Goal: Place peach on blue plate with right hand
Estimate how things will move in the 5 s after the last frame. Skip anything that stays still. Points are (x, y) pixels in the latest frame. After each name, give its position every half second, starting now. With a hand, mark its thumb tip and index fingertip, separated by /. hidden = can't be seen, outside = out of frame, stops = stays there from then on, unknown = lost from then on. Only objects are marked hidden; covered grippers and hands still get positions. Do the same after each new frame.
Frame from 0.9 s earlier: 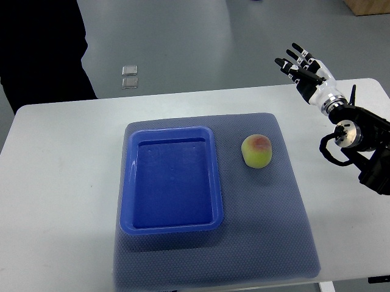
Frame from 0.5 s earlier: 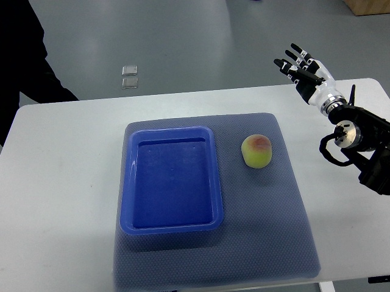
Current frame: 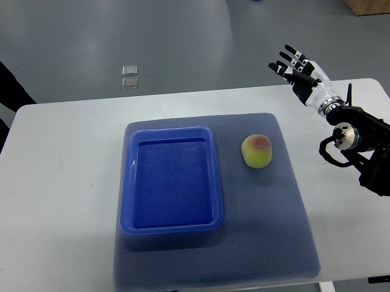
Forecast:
yellow-red peach: (257, 151) (257, 151) (257, 151) (257, 151) (257, 151) (257, 151) (257, 151) (257, 151) (213, 117) (170, 156) (175, 163)
white and black robot hand: (271, 65)/(286, 46) (264, 73)/(275, 48) (257, 80)/(263, 51) (250, 88)/(252, 53) (255, 136)/(231, 105) (260, 161)/(225, 135) (265, 165)/(232, 143) (268, 165)/(238, 145) (226, 132)/(194, 111) (185, 169)/(152, 153) (189, 168)/(151, 148)

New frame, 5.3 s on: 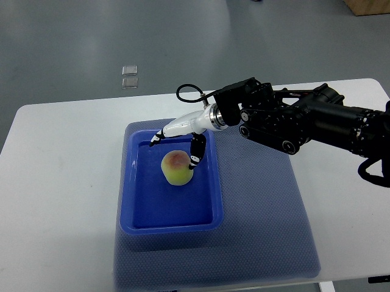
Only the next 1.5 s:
white and black robot hand: (191, 167)/(151, 145) (221, 131)/(202, 111) (252, 94)/(254, 77) (277, 64)/(296, 50)

